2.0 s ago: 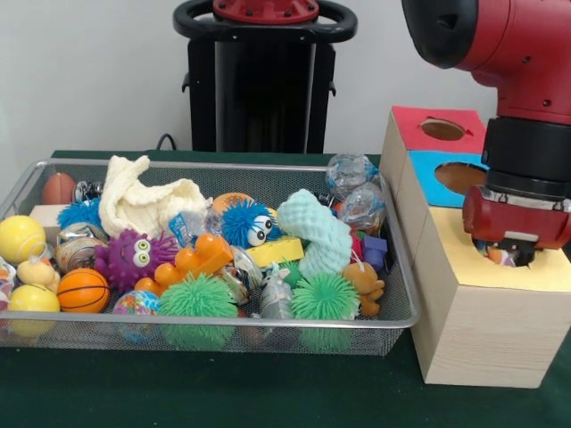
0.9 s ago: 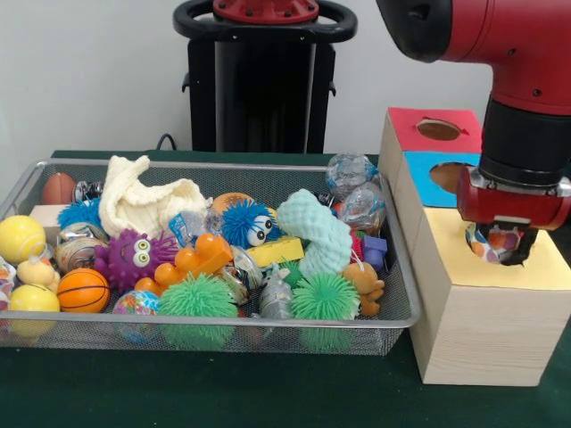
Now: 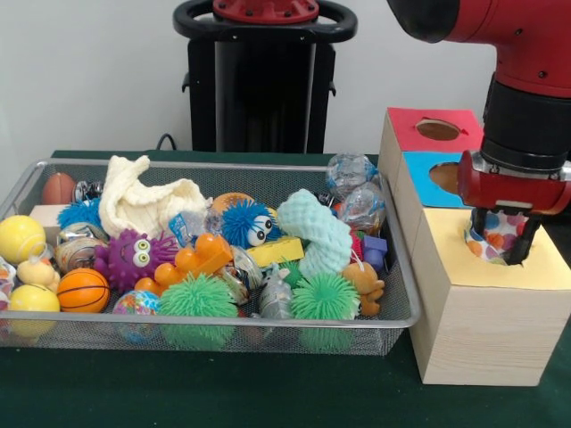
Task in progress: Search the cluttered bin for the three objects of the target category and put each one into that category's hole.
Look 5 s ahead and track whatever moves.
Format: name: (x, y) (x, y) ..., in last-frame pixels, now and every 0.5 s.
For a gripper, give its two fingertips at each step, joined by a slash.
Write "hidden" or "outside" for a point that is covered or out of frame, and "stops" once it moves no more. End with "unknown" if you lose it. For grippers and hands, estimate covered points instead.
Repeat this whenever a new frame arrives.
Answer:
polka-dot fabric pouch: (497, 236) (497, 236) (497, 235) (497, 235) (495, 236) (492, 251) hidden hidden (494, 245) (495, 235) (495, 235)
gripper: (502, 263)/(474, 260) (501, 263)/(476, 260) (504, 256)/(504, 256) (505, 254)/(505, 254) (501, 259)/(501, 259) (493, 305)/(493, 305) (492, 303)/(492, 303) (487, 298)/(487, 298) (498, 273)/(498, 273) (526, 209)/(526, 209) (554, 186)/(554, 186)

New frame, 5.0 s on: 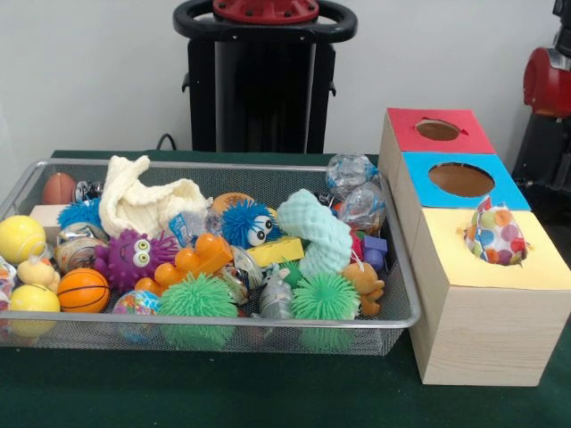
gripper: (554, 187)/(554, 187) (539, 213)/(539, 213) (513, 233)/(513, 233) (503, 229)/(503, 229) (512, 230)/(512, 230) (514, 235)/(514, 235) (515, 238)/(515, 238) (515, 240)/(515, 240) stops

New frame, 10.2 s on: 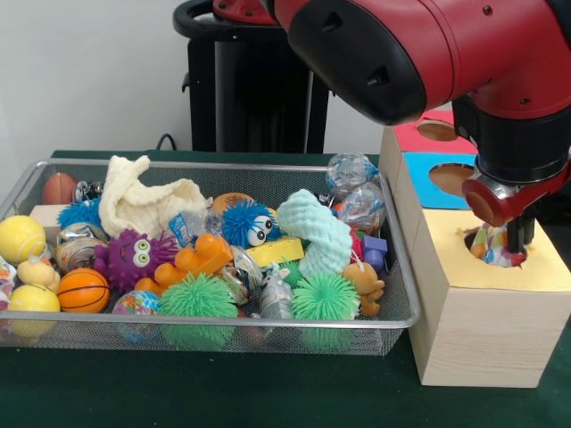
polka-dot fabric pouch: (497, 247) (496, 248) (495, 250) hidden hidden hidden hidden (483, 255) stops
gripper: (519, 248)/(519, 248) (518, 249)/(518, 249) (517, 250)/(517, 250) (493, 278)/(493, 278) (487, 290)/(487, 290) (485, 286)/(485, 286) (486, 268)/(486, 268) (492, 252)/(492, 252) (524, 233)/(524, 233) outside outside

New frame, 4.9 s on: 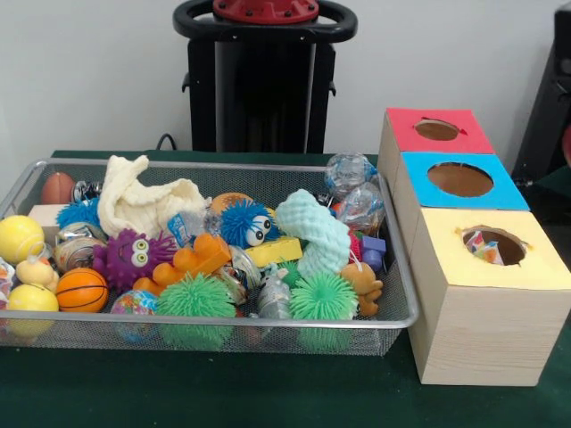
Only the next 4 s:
gripper: outside outside outside (559, 176)/(559, 176) (503, 162)/(503, 162) (452, 153)/(452, 153) (399, 148)/(399, 148) (357, 149)/(357, 149) (357, 150)/(357, 150)

